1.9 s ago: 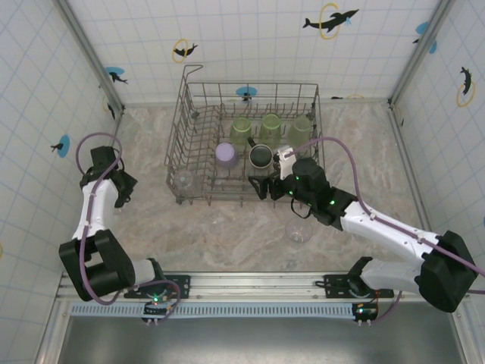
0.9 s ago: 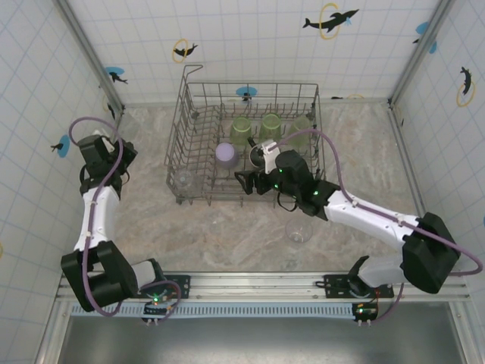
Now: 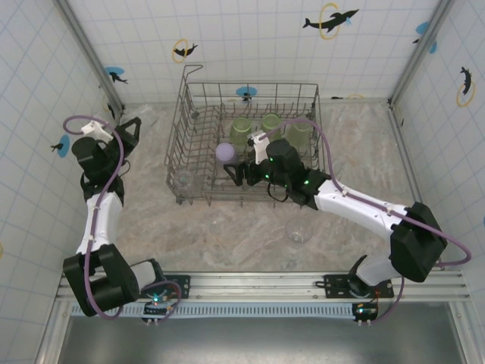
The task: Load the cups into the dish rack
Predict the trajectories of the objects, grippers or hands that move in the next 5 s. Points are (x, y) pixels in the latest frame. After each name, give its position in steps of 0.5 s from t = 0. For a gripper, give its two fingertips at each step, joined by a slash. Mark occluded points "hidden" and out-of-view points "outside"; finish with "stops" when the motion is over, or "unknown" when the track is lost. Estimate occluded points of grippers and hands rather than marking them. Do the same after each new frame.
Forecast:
clear plastic cup: (141, 120) (169, 116) (194, 118) (208, 122) (214, 123) (217, 124) (217, 127) (220, 129) (206, 127) (202, 127) (198, 128)
robot's left gripper: (138, 120)/(138, 119) (158, 114)/(158, 113) (187, 116)/(187, 115) (202, 120)/(202, 120) (208, 121)/(208, 121) (209, 120)/(209, 120) (207, 122)/(210, 117) (181, 114)/(196, 108) (129, 122)/(148, 107) (125, 147)/(139, 128) (127, 154)/(141, 135)
robot's right gripper: (226, 165)/(248, 155) (228, 155)/(249, 150) (226, 135)/(242, 137) (222, 124)/(235, 130) (223, 116)/(231, 125) (228, 112)/(230, 119) (227, 116)/(231, 123) (228, 120)/(236, 126) (213, 119)/(226, 120) (200, 125)/(216, 121) (191, 131)/(208, 124)

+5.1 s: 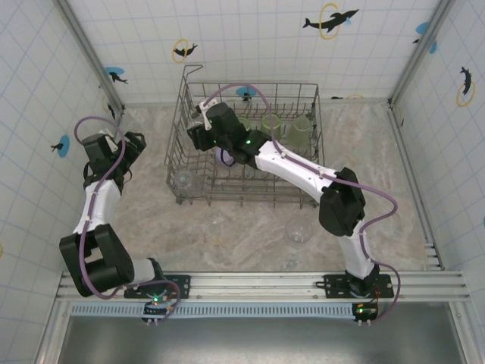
clear plastic cup: (197, 128) (196, 136) (194, 144) (192, 151) (190, 154) (188, 157) (188, 157) (188, 157) (188, 157) (188, 157) hidden
robot's left gripper: (128, 154)/(142, 136) (129, 154)/(141, 135) (130, 153)/(141, 133) (130, 153)/(142, 134) (130, 154)/(142, 135) (131, 154)/(142, 135) (131, 154)/(142, 135) (128, 151)/(139, 132) (126, 147)/(138, 128) (158, 143)/(174, 127) (199, 147)/(219, 136)
robot's right gripper: (190, 131)/(207, 124) (187, 139)/(204, 131) (188, 144)/(204, 136) (186, 152)/(202, 145) (186, 154)/(201, 146) (183, 156)/(202, 145) (179, 153)/(200, 141) (184, 133)/(211, 120) (225, 150)/(252, 140) (262, 152)/(290, 148) (274, 151)/(302, 149)

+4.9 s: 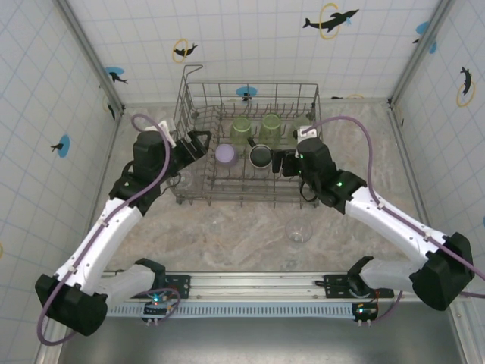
clear plastic cup: (299, 230) (299, 230) (299, 230) (299, 230) (299, 230) (299, 229) (302, 229) (307, 225) (317, 216) (328, 200) (318, 179)
robot's left gripper: (190, 146)/(209, 134) (221, 155)/(243, 147) (256, 173)/(282, 172) (274, 191)/(303, 195) (279, 205)/(304, 211) (280, 218)/(297, 223) (284, 223)/(291, 225) (290, 224)/(291, 224) (303, 212)/(304, 212) (313, 196)/(314, 196) (303, 175)/(304, 175)
robot's right gripper: (272, 151)/(301, 149) (280, 152)/(309, 151) (295, 150)/(325, 152) (321, 150)/(351, 156) (329, 154)/(358, 162) (328, 159)/(357, 167) (329, 161)/(358, 169) (330, 161)/(358, 170) (332, 161)/(360, 169) (334, 160)/(361, 169) (335, 156)/(362, 165)

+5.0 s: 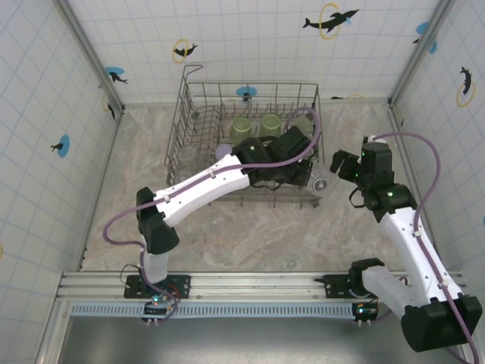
clear plastic cup: (318, 179) (291, 146) (255, 123) (231, 122) (224, 118) (226, 114) (227, 110) (225, 110) (225, 110) (227, 110) (231, 111)
robot's left gripper: (303, 175)/(304, 175) (274, 142)/(275, 142) (237, 123)/(237, 123) (217, 126)/(218, 126) (210, 125)/(211, 124) (213, 121)/(213, 121) (214, 118)/(214, 117) (215, 117)/(215, 116) (215, 119)/(215, 119) (214, 123)/(214, 113) (212, 123)/(213, 108)
robot's right gripper: (335, 155)/(362, 165) (330, 141)/(357, 151) (321, 129)/(343, 141) (285, 133)/(306, 142) (261, 124)/(279, 132) (246, 117)/(259, 125) (238, 109)/(245, 117) (235, 105)/(239, 110) (235, 104)/(237, 108) (237, 104)/(238, 108) (245, 102)/(249, 105)

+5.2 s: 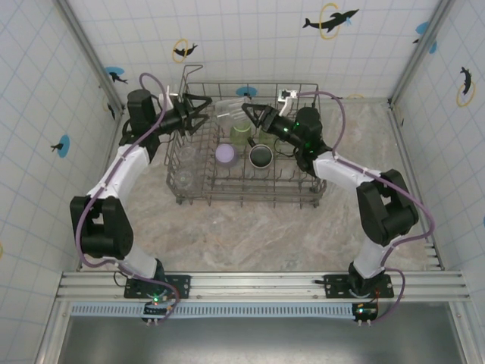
clear plastic cup: (233, 111) (224, 123) (206, 117) (202, 119) (199, 121) (196, 125) (194, 129) (193, 133) stops
robot's left gripper: (209, 116)/(211, 101) (183, 102)/(197, 86) (138, 107)/(158, 90) (137, 137)/(158, 121) (134, 136)/(155, 120) (134, 136)/(154, 119) (135, 136)/(154, 119) (136, 136)/(155, 119) (138, 137)/(156, 120) (136, 139)/(154, 121) (128, 139)/(147, 122)
robot's right gripper: (244, 105)/(251, 108) (231, 116)/(243, 116) (208, 111)/(224, 106) (197, 117)/(214, 110) (194, 120)/(210, 113) (191, 127)/(207, 120) (190, 134)/(206, 127) (189, 134)/(205, 127) (182, 133)/(204, 124) (180, 127)/(204, 116) (188, 109)/(215, 97)

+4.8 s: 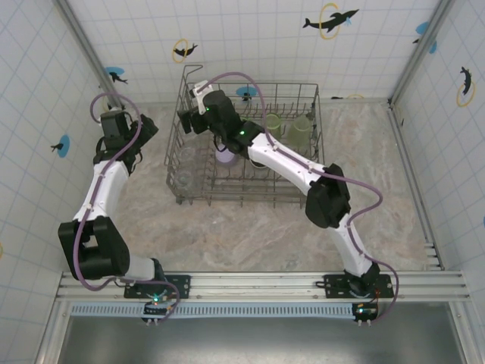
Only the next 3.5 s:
robot's left gripper: (132, 138)/(150, 121) (121, 143)/(141, 125) (116, 150)/(137, 133) (115, 171)/(136, 154) (120, 196)/(140, 180) (124, 201)/(145, 185) (133, 198)/(158, 188) (134, 194)/(159, 185)
robot's right gripper: (180, 112)/(206, 101) (216, 103)/(245, 93) (279, 115)/(308, 112) (331, 128)/(360, 134) (353, 154)/(380, 165) (358, 179)/(384, 192) (352, 182)/(379, 192) (351, 175)/(378, 184)

